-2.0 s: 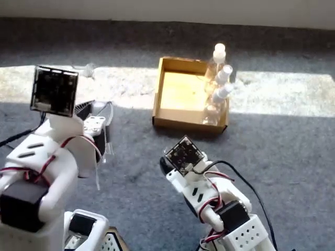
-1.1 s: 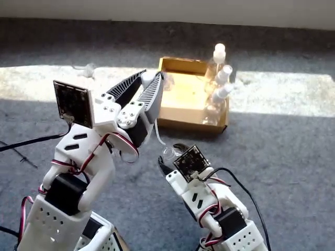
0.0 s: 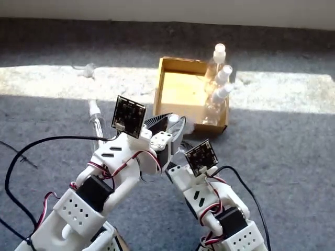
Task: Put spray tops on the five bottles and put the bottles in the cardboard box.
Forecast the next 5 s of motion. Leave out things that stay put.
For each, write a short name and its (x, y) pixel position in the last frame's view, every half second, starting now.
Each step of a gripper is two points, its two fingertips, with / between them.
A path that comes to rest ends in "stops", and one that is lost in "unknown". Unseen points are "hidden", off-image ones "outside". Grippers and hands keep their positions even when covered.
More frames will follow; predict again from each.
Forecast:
white spray top with tube: (173, 127) (173, 131) (173, 135) (172, 139) (176, 138) (179, 138) (184, 132) (186, 111) (169, 83) (157, 115) (163, 121)
clear plastic bottle: (177, 160) (177, 160) (177, 160) (177, 159) (180, 158) (182, 157) (187, 151) (188, 135) (167, 113) (152, 135) (150, 138)
left gripper: (172, 113)/(184, 117) (171, 117)/(188, 124) (170, 121)/(193, 131) (170, 125)/(197, 139) (163, 118)/(191, 131) (157, 110)/(184, 123) (139, 111)/(166, 121) (113, 121)/(143, 129) (130, 128)/(162, 146) (135, 129)/(163, 156) (134, 129)/(161, 151)
right gripper: (164, 156)/(181, 142) (165, 155)/(181, 140) (165, 154)/(181, 139) (165, 153)/(181, 137) (167, 150)/(183, 134) (169, 147)/(185, 131) (171, 137)/(190, 123) (171, 113)/(193, 105) (151, 90)/(175, 83) (139, 119)/(159, 109) (140, 116)/(149, 112)

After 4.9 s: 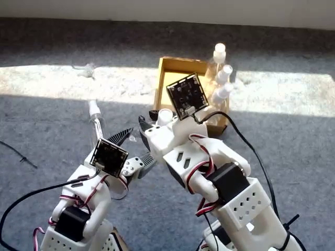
white spray top with tube: (163, 121) (162, 123) (163, 132) (169, 144) hidden (208, 177) (209, 179) (216, 181) (220, 181) (221, 180) (224, 176)
clear plastic bottle: (149, 138) (152, 142) (155, 142) (156, 144) (158, 149) (155, 153) (153, 155) (154, 155) (154, 155) (154, 155) (159, 148)
left gripper: (133, 128)/(161, 150) (140, 135)/(162, 153) (147, 145)/(158, 156) (138, 143)/(150, 150) (125, 137)/(140, 143) (121, 137)/(136, 142) stops
right gripper: (140, 116)/(150, 112) (139, 118)/(148, 114) (143, 130)/(152, 125) (153, 147)/(163, 141) (161, 158)/(171, 152) (179, 145)/(190, 141) (188, 139)/(198, 136) (206, 162)/(216, 158) (221, 181)/(231, 175) (222, 186)/(234, 178) (233, 188)/(244, 179)

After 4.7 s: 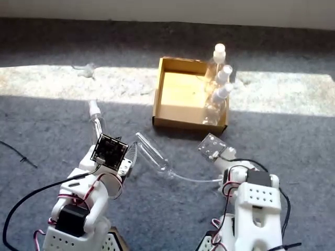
white spray top with tube: (221, 179) (225, 174) (228, 170) (228, 170) (228, 170) (228, 170) (226, 171) (255, 168) hidden hidden hidden
clear plastic bottle: (154, 155) (163, 143) (171, 133) stops
left gripper: (121, 136)/(136, 142) (121, 137)/(137, 142) (120, 136)/(135, 141) (111, 131)/(128, 135) (111, 131)/(128, 135) (111, 131)/(128, 135) (111, 131)/(128, 135) (111, 131)/(128, 135) (102, 129)/(119, 132) (87, 125)/(104, 126) (75, 122)/(92, 122)
right gripper: (223, 186)/(235, 177) (239, 189)/(250, 180) (248, 189)/(259, 180) (231, 180)/(242, 172) (235, 180)/(245, 172) (234, 183)/(244, 174) (231, 185)/(240, 177) (260, 181)/(269, 174) (240, 175)/(250, 168) (182, 167)/(192, 161) (137, 160)/(148, 154)

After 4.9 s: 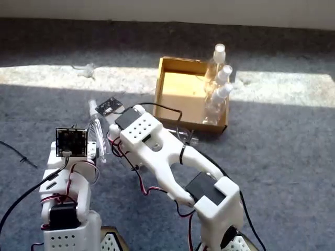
clear plastic bottle: (171, 134) (169, 137) (168, 139) (168, 142) (183, 157) (204, 158) (194, 157) (192, 157) (192, 158) (191, 162) (193, 169)
right gripper: (136, 161)/(146, 155) (141, 153)/(153, 146) (146, 146)/(161, 137) (153, 145)/(169, 135) (173, 156)/(188, 149) (197, 157)/(213, 153) (190, 148)/(208, 146) (182, 147)/(202, 144) (180, 147)/(201, 144) (180, 156)/(199, 152) (183, 167)/(200, 161)

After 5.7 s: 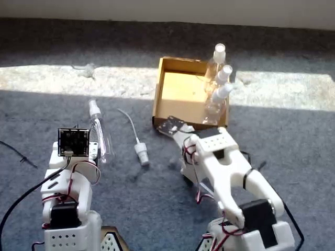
clear plastic bottle: (202, 186) hidden hidden hidden hidden (184, 173) (184, 160) (188, 155) stops
left gripper: (78, 124)/(94, 123) (78, 124)/(94, 123) (78, 124)/(94, 123) (79, 124)/(95, 124) (83, 126)/(99, 127) (96, 134)/(111, 138) (124, 147)/(139, 156) (126, 146)/(144, 151) (127, 154)/(145, 157) (128, 158)/(141, 161) (122, 151)/(134, 155)
right gripper: (188, 184)/(203, 174) (198, 195)/(212, 185) (195, 196)/(209, 185) (189, 192)/(203, 181) (180, 182)/(195, 171) (174, 171)/(191, 159) (173, 163)/(191, 146) (181, 159)/(199, 143) stops

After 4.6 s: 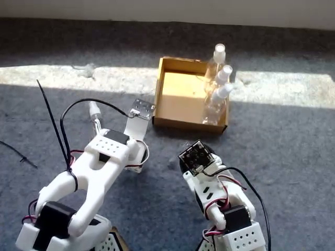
white spray top with tube: hidden (141, 151) (141, 151) (141, 151) (141, 151) (141, 151) (141, 151) (141, 151) (133, 147) (129, 147) (128, 147)
left gripper: (129, 158)/(140, 162) (120, 150)/(132, 153) (109, 145)/(115, 156) (108, 141)/(112, 158) (120, 112)/(138, 138) (120, 113)/(145, 132) (115, 120)/(142, 130) (121, 125)/(145, 135) (121, 127)/(137, 133) (112, 119)/(137, 125) (89, 110)/(114, 127)

